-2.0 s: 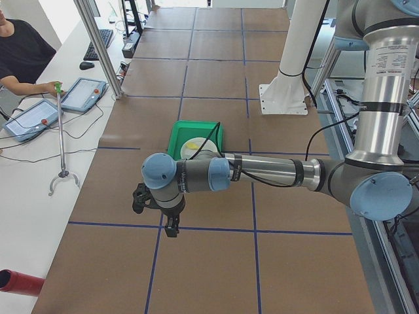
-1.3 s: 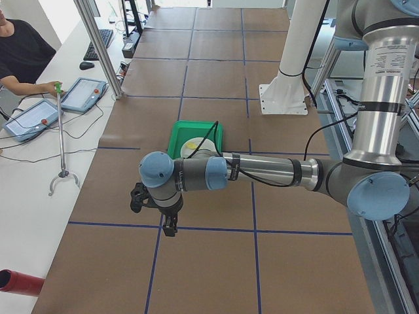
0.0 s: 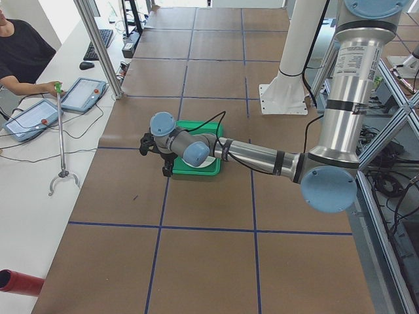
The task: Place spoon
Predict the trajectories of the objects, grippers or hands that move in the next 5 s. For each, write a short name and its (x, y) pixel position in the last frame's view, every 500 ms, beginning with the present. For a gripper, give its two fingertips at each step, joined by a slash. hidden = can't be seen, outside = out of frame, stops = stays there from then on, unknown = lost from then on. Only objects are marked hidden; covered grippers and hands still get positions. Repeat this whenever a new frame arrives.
black robot gripper: (167, 177)/(169, 174) (177, 156)/(178, 153) (183, 153)/(185, 150) (189, 153)/(191, 150) (192, 153)/(194, 150) (193, 153)/(195, 150) (194, 153)/(196, 150) (196, 152)/(198, 149) (198, 150)/(199, 148) (198, 150)/(199, 147) (198, 146)/(199, 144)

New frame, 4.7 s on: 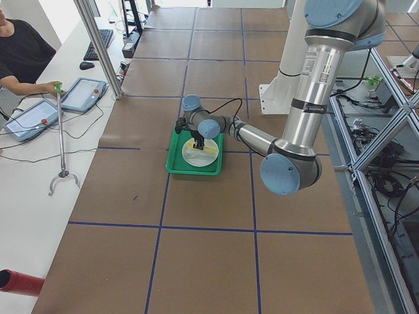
yellow plastic spoon: (202, 147) (201, 142) (200, 137) (200, 132) stops
black robot gripper: (198, 149)/(200, 147) (198, 144)/(199, 142) (198, 139)/(199, 137) (198, 134)/(198, 132) (199, 134)/(199, 131) (200, 133)/(200, 131) (190, 130)/(191, 127) (179, 125)/(180, 123) (169, 147)/(170, 144) (160, 187)/(161, 184) (152, 227)/(153, 224)

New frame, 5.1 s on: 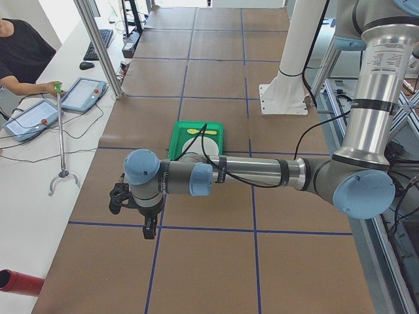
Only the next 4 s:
black robot gripper: (149, 239)/(151, 235) (153, 239)/(156, 235) (159, 234)/(161, 231) (162, 231)/(164, 227) stops

